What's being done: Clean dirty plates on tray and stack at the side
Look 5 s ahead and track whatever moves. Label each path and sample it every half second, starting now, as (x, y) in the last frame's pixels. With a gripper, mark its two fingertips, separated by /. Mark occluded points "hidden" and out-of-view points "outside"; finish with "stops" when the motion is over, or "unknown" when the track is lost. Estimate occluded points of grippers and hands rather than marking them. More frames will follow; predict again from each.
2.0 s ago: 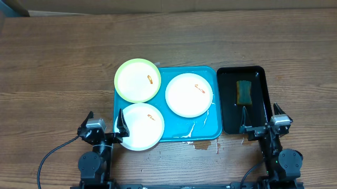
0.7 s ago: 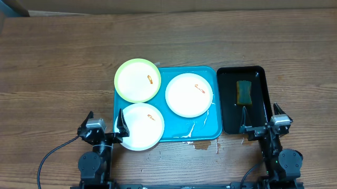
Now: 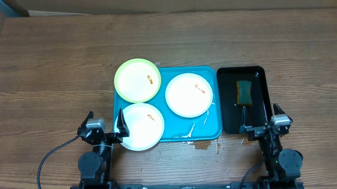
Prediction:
robot's left gripper: (93, 112)/(120, 110) (92, 111)/(119, 108) (92, 104)/(123, 107) (118, 74)/(142, 74) (151, 95)/(160, 93) (164, 102)/(173, 100) (167, 107)/(176, 106) (166, 106)/(174, 105) (166, 105)/(175, 105) (165, 106)/(172, 105) (169, 104)/(170, 104)

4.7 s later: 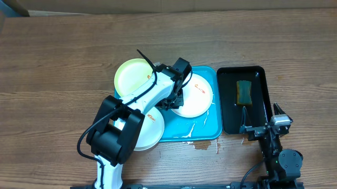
white plate: (189, 95) (188, 99) stops
robot's left gripper: (166, 106)/(171, 106) (166, 103)/(167, 103) (160, 100)/(164, 100) (162, 100)/(162, 100) (163, 100)/(163, 100) stops
robot's right gripper: (244, 107)/(273, 104) (244, 108)/(273, 104) (244, 107)/(273, 104) (243, 108)/(272, 104) (252, 101)/(281, 102) (242, 80)/(270, 84) (238, 92)/(255, 95) (241, 100)/(249, 101) (237, 92)/(256, 94) (243, 89)/(248, 89) (243, 97)/(249, 97)

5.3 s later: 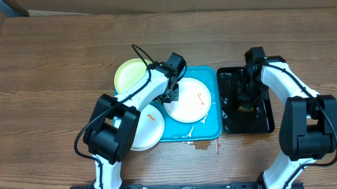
green and yellow sponge: (246, 100) (246, 94) (238, 94) (219, 94) (204, 94) (203, 96) (201, 99) (192, 100) (207, 93) (234, 96) (245, 97)
robot's right gripper: (247, 101)/(247, 101) (246, 94)/(246, 94) (246, 95)/(246, 95) (219, 94)/(219, 94) (204, 91)/(204, 91) (205, 98)/(205, 98) (204, 99)/(204, 99) (189, 105)/(189, 105) (216, 88)/(216, 88) (246, 95)/(246, 95) (244, 82)/(259, 87)

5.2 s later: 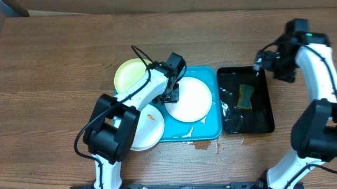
white plate: (188, 100) (189, 99) (192, 89) (204, 77) (229, 73) (236, 74) (230, 76) (215, 77) (162, 75) (109, 73) (79, 75)
robot's left gripper: (160, 100)/(171, 100) (166, 100)/(166, 99) (169, 87)/(169, 87) (175, 68)/(175, 68) (208, 71)/(208, 71) (224, 70)/(224, 70) (224, 66)/(224, 66) (195, 57)/(195, 57) (104, 56)/(104, 56) (55, 77)/(55, 76) (59, 86)/(59, 86)
robot's right gripper: (254, 69)/(277, 78) (269, 69)/(291, 81) stops

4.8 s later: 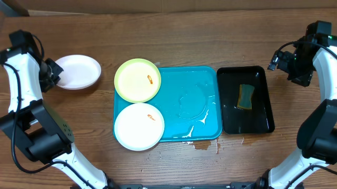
white plate: (77, 72) (82, 79) stops
white plate: (139, 127) (139, 127) (139, 127) (139, 127) (139, 127) (139, 127) (139, 127) (146, 124) (162, 117) (176, 111) (183, 109)
robot's left gripper: (56, 83)/(56, 83) (57, 91)/(67, 82) (93, 85)/(103, 77) (113, 87)/(126, 83) (129, 106)/(139, 104) (116, 141)/(128, 137) (119, 149)/(128, 145) (128, 148)/(129, 148) (140, 136)/(140, 136) (158, 112)/(158, 112) (157, 110)/(159, 109)

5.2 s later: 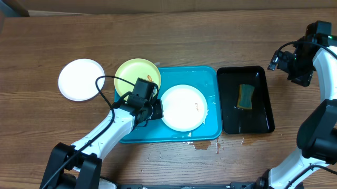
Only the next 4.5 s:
robot's left gripper: (154, 110)/(160, 109) (151, 102)/(161, 101) (154, 111)/(164, 111) (157, 111)/(162, 111) (157, 111)/(162, 111) stops
robot's right gripper: (269, 68)/(291, 81) (269, 68)/(291, 81) (263, 71)/(285, 85) (244, 82)/(264, 92) (235, 101)/(255, 109) (236, 108)/(252, 113) (240, 87)/(252, 91) (243, 91)/(249, 93) (237, 90)/(254, 95) (235, 95)/(252, 101)

